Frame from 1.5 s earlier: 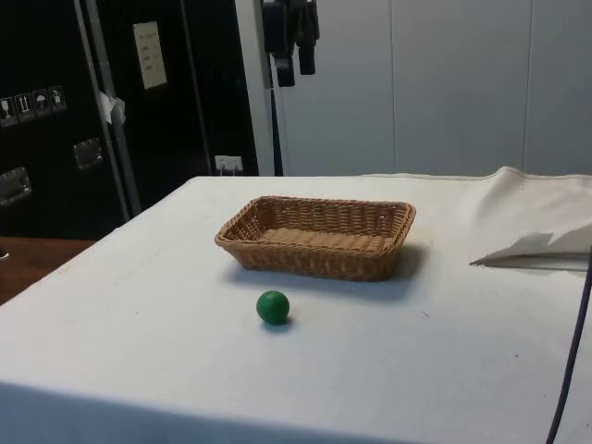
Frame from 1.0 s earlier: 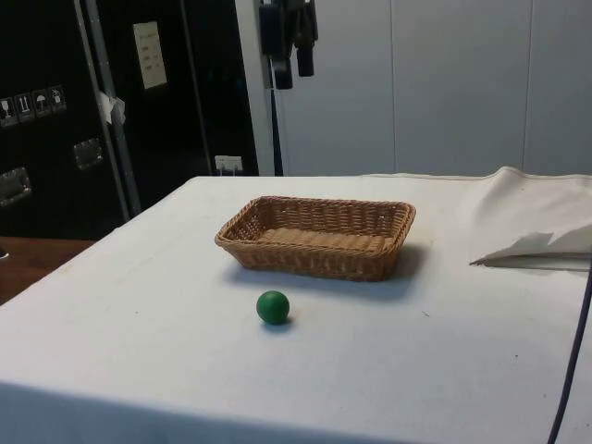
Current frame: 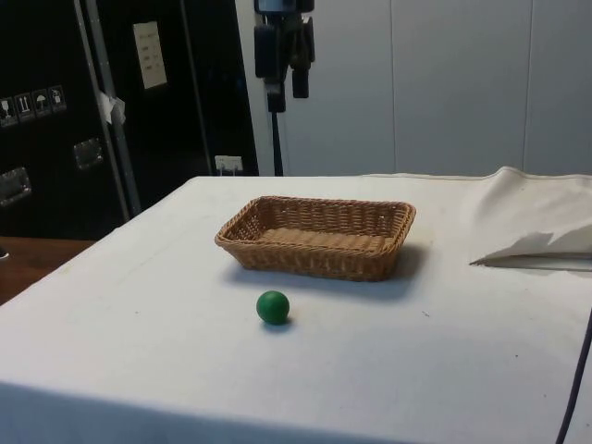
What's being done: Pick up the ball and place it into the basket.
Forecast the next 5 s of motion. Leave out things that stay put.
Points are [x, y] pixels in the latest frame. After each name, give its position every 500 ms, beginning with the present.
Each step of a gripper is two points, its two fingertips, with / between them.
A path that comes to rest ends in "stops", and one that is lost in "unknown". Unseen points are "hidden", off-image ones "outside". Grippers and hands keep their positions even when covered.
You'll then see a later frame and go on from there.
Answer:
green ball: [273, 307] [273, 307] [273, 307] [273, 307] [273, 307] [273, 307] [273, 307] [273, 307] [271, 309] [266, 309] [264, 292]
black robot gripper: [277, 109]/[301, 95] [271, 136]/[297, 119] [265, 162]/[293, 142] [261, 195]/[289, 173] [258, 230]/[285, 207] [255, 258]/[284, 232] [253, 286]/[283, 258] [253, 313]/[283, 282] [255, 327]/[280, 300] [258, 325]/[275, 306] [257, 307]/[273, 289]

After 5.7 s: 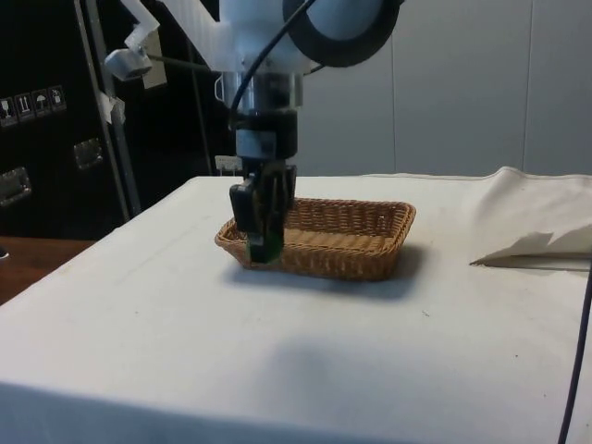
green ball: [265, 247] [274, 219] [284, 197] [294, 181] [305, 165] [316, 169] [329, 186] [337, 210] [348, 235] [362, 246] [373, 251]
black robot gripper: [258, 259]/[275, 243] [268, 231]/[284, 216] [279, 208]/[293, 194] [290, 192]/[303, 178] [301, 175]/[313, 162] [313, 179]/[323, 166] [326, 195]/[335, 184] [335, 219]/[344, 207] [337, 228]/[350, 210] [330, 217]/[346, 198] [317, 199]/[337, 180]

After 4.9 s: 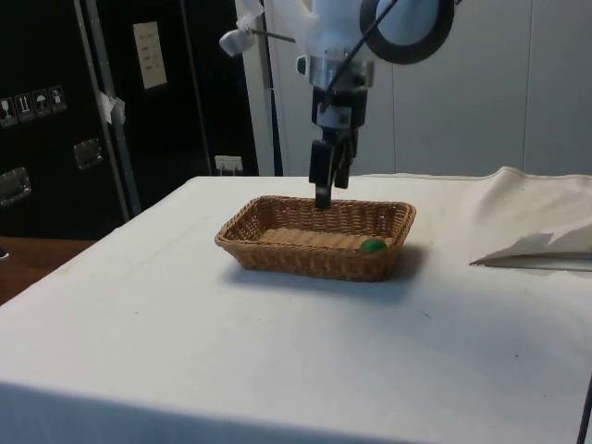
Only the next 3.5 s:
black robot gripper: [322, 205]/[341, 186] [296, 179]/[317, 161] [274, 162]/[295, 145] [263, 145]/[281, 129] [262, 125]/[277, 111] [264, 104]/[277, 92] [265, 80]/[281, 69] [263, 70]/[283, 61]

